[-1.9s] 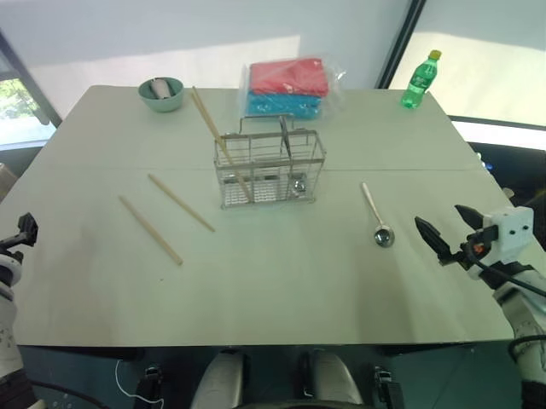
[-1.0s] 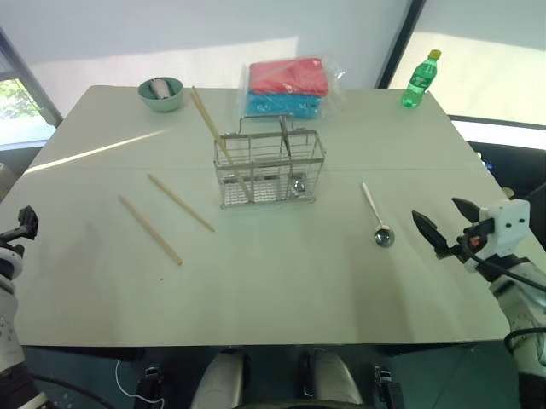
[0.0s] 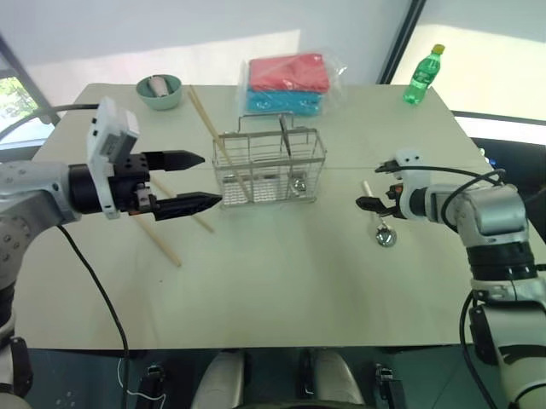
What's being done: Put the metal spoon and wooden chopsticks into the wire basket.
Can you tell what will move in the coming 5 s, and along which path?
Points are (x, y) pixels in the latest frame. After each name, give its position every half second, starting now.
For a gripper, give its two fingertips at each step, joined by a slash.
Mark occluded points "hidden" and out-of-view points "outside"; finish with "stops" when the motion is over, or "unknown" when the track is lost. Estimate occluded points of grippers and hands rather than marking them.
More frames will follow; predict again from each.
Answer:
metal spoon: (376, 216) (373, 214) (372, 210) (341, 165) (310, 120) (288, 121) (297, 156) (299, 157) (308, 157) stops
wooden chopstick: (150, 230) (146, 233) (142, 234) (142, 234) (142, 234) (142, 234) (142, 234) (142, 234) (150, 229) (150, 229) (145, 200)
left gripper: (206, 160)/(223, 198) (206, 158)/(224, 199) (206, 155)/(225, 194) (199, 142)/(222, 180) (192, 130)/(218, 166) (188, 120)/(216, 156) (165, 102)/(200, 131) (96, 162)/(120, 159) (125, 193)/(154, 187) (128, 202)/(140, 202) (120, 170)/(129, 170)
right gripper: (356, 201)/(375, 171) (360, 209)/(367, 176) (364, 201)/(366, 172) (335, 162)/(338, 144) (305, 124)/(310, 116) (282, 106)/(298, 106) (315, 77)/(350, 63) (329, 188)/(336, 141) (323, 209)/(330, 160) (324, 207)/(336, 163) (329, 207)/(343, 164)

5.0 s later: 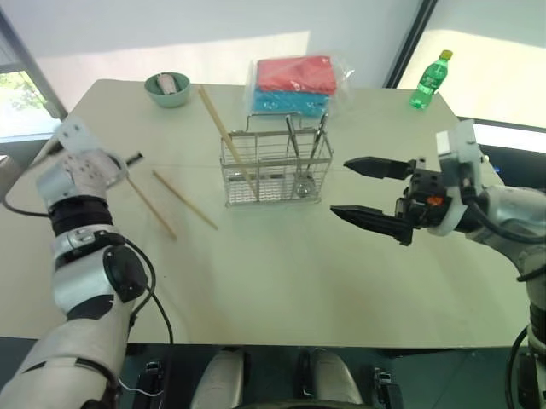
wooden chopstick: (145, 200) (203, 69) (229, 78) (245, 136) (250, 148) (253, 147) (254, 147) (254, 147) (254, 147) (250, 148) (250, 148)
wooden chopstick: (185, 200) (185, 200) (185, 200) (185, 200) (185, 200) (185, 200) (185, 200) (177, 199) (172, 84) (213, 51) (242, 116)
left gripper: (120, 170)/(129, 170) outside (229, 38)/(235, 38) (223, 53)/(251, 57) (198, 99)/(227, 99) (168, 152)/(193, 145) (161, 178)/(175, 175) (158, 176)/(166, 179) outside (203, 0)/(210, 0) (235, 70)/(250, 73)
right gripper: (329, 207)/(343, 164) (330, 211)/(346, 172) (334, 203)/(355, 168) (337, 189)/(361, 157) (331, 189)/(354, 157) (323, 192)/(344, 160) (319, 199)/(339, 165) (319, 201)/(339, 167) (319, 203)/(339, 169) (323, 202)/(345, 170) (324, 199)/(346, 170)

